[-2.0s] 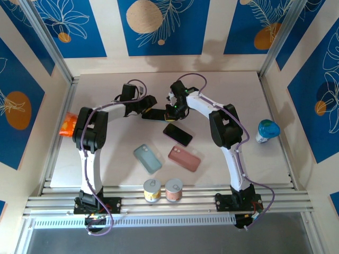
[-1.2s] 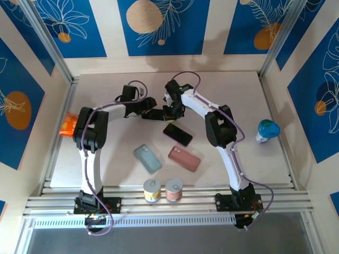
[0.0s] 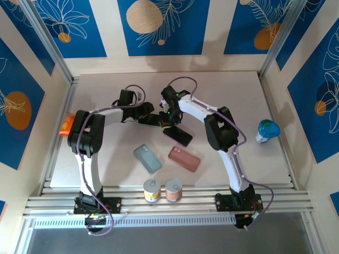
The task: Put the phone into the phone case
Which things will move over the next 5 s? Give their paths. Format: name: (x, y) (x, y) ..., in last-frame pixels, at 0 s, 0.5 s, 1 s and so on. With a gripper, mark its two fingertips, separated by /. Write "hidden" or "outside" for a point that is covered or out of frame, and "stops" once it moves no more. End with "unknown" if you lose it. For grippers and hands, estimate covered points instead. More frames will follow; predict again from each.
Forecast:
robot's left gripper: (149, 114)/(154, 111) (148, 115)/(154, 112) (147, 115)/(153, 112) (144, 116)/(149, 113) (143, 116)/(149, 113) (143, 117)/(149, 113) (142, 119)/(148, 115) (142, 118)/(148, 115) (142, 119)/(147, 115) (142, 118)/(148, 114) (142, 111)/(147, 107)
robot's right gripper: (163, 129)/(163, 129) (159, 135)/(159, 135) (158, 136)/(158, 136) (155, 125)/(155, 125) (160, 130)/(160, 130) (160, 130)/(160, 130) (160, 131)/(160, 131) (160, 133)/(160, 133) (159, 134)/(159, 134) (159, 132)/(159, 132) (162, 113)/(162, 113)

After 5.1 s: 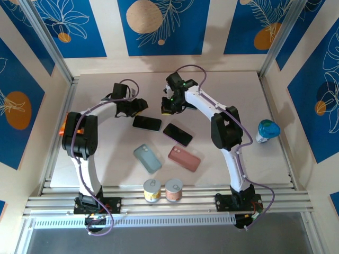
black phone in green case: (147, 123) (147, 124) (146, 124) (147, 124) (147, 123) (147, 124) (147, 124) (146, 125) (145, 124) (146, 117) (146, 115)
robot's left gripper: (141, 111)/(147, 107) (139, 123)/(145, 119) (139, 123)/(145, 119) (139, 123)/(145, 119) (139, 123)/(145, 119) (139, 123)/(145, 119) (139, 123)/(145, 119) (139, 122)/(145, 118) (140, 118)/(146, 114) (143, 107)/(149, 103) (136, 100)/(142, 95)
robot's right gripper: (163, 114)/(163, 114) (162, 122)/(162, 122) (162, 123)/(162, 123) (162, 122)/(162, 122) (161, 114)/(161, 114) (161, 119)/(161, 119) (161, 121)/(161, 121) (160, 126)/(160, 126) (157, 132)/(157, 132) (157, 122)/(157, 122) (153, 118)/(153, 118)

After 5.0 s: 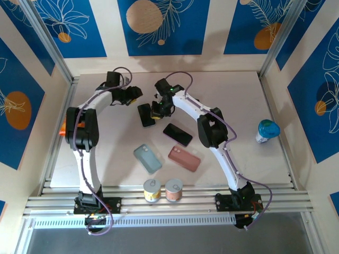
black phone in green case: (146, 115) (147, 115) (146, 114) (143, 111) (142, 110) (142, 110) (141, 109) (141, 107) (140, 105) stops
robot's left gripper: (137, 99)/(142, 95) (131, 115)/(136, 109) (121, 113)/(126, 108) (120, 120)/(125, 115) (130, 126)/(134, 123) (141, 128)/(142, 128) (145, 121)/(145, 121) (145, 118)/(146, 118) (141, 115)/(141, 115) (140, 112)/(142, 111) (137, 114)/(142, 111)
robot's right gripper: (153, 118)/(153, 118) (149, 126)/(149, 126) (148, 119)/(148, 119) (144, 115)/(144, 115) (142, 108)/(142, 108) (165, 108)/(165, 108) (176, 113)/(176, 113) (176, 112)/(176, 112) (177, 115)/(177, 115) (173, 122)/(179, 122) (172, 133)/(185, 128)

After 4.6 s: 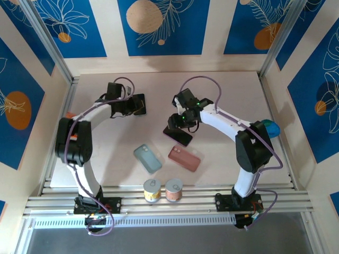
robot's left gripper: (139, 108)/(143, 106) (136, 121)/(141, 118) (133, 128)/(138, 125) (132, 128)/(138, 125) (132, 129)/(138, 125) (132, 129)/(138, 126) (132, 130)/(138, 127) (132, 132)/(138, 128) (133, 131)/(138, 128) (141, 126)/(146, 123) (153, 124)/(158, 120)
robot's right gripper: (172, 126)/(181, 124) (173, 137)/(185, 131) (172, 139)/(187, 130) (171, 138)/(184, 128) (173, 137)/(182, 130) (172, 132)/(183, 128) (172, 134)/(186, 129) (172, 136)/(186, 129) (175, 136)/(184, 130) (175, 136)/(184, 130) (173, 135)/(181, 129)

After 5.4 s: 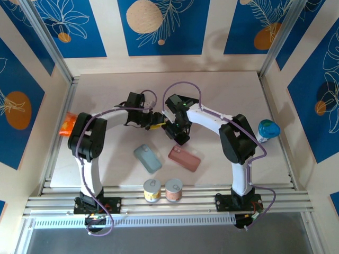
black phone with purple edge: (176, 132) (175, 131) (175, 131) (175, 131) (174, 125) (174, 116) (173, 113) (174, 112) (174, 113) (175, 114) (179, 118)
robot's left gripper: (160, 126)/(165, 123) (163, 127)/(168, 123) (166, 127)/(170, 125) (169, 125)/(170, 124) (169, 121)/(170, 121) (166, 109)/(167, 109) (166, 109)/(167, 108) (166, 109)/(167, 108) (164, 111)/(166, 109) (165, 114)/(168, 111) (162, 117)/(167, 114)
robot's right gripper: (172, 135)/(180, 129) (170, 133)/(178, 127) (171, 134)/(179, 127) (171, 134)/(180, 127) (170, 129)/(183, 123) (181, 124)/(191, 128) (181, 117)/(185, 122) (179, 116)/(181, 119) (180, 116)/(181, 118) (183, 118)/(184, 119) (186, 122)/(186, 123)

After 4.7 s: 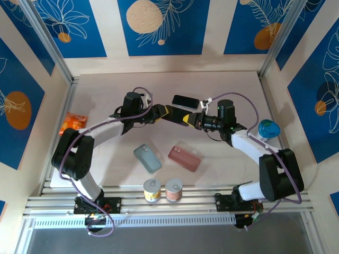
black phone with purple edge: (176, 115) (181, 119) (199, 117) (207, 116) (210, 117) (201, 123) (192, 130) (183, 138) (180, 138) (177, 138) (175, 138)
pink phone case: (184, 159) (184, 159) (184, 159) (184, 159) (185, 158) (177, 144) (176, 143) stops
robot's left gripper: (164, 115)/(168, 112) (162, 118)/(166, 115) (168, 134)/(168, 134) (182, 153)/(182, 153) (182, 152)/(183, 152) (174, 140)/(174, 140) (171, 126)/(171, 126) (156, 130)/(158, 129) (154, 135)/(155, 135) (156, 136)/(156, 136) (157, 137)/(158, 137)
robot's right gripper: (184, 119)/(184, 119) (188, 122)/(189, 122) (205, 120)/(205, 121) (213, 120)/(213, 121) (216, 121)/(216, 121) (208, 126)/(208, 127) (198, 132)/(199, 133) (187, 141)/(187, 142) (184, 140)/(184, 140) (182, 139)/(183, 139) (179, 139)/(179, 140)

